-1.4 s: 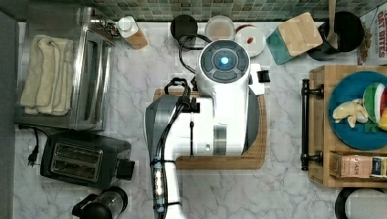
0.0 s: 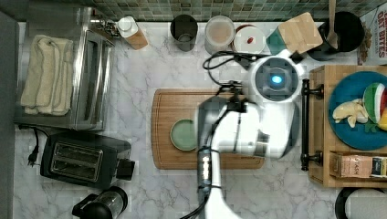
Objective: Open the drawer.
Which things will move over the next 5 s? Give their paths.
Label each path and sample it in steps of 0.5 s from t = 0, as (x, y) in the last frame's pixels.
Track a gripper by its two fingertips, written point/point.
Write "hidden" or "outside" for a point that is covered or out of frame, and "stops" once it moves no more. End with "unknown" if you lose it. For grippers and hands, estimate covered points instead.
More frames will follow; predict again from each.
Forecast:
wooden drawer with black handle: (349, 125) (349, 125) (349, 125) (349, 125) (349, 125) (349, 125) (349, 125) (349, 125) (346, 125) (343, 125) (315, 125)
robot gripper: (260, 83)/(273, 101) (300, 94)/(316, 109) (320, 99)/(337, 113) (310, 98)/(325, 112) (313, 105)/(326, 119) (308, 116)/(320, 130) (304, 116)/(316, 130) (301, 116)/(312, 130) (298, 117)/(308, 129) (296, 118)/(304, 128) (266, 116)/(275, 126)

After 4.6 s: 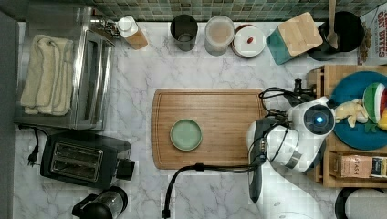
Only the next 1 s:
wooden drawer with black handle: (343, 125) (309, 125) (285, 124)
robot gripper: (295, 119)/(304, 128) (259, 116)/(267, 125) (234, 112)/(242, 122)

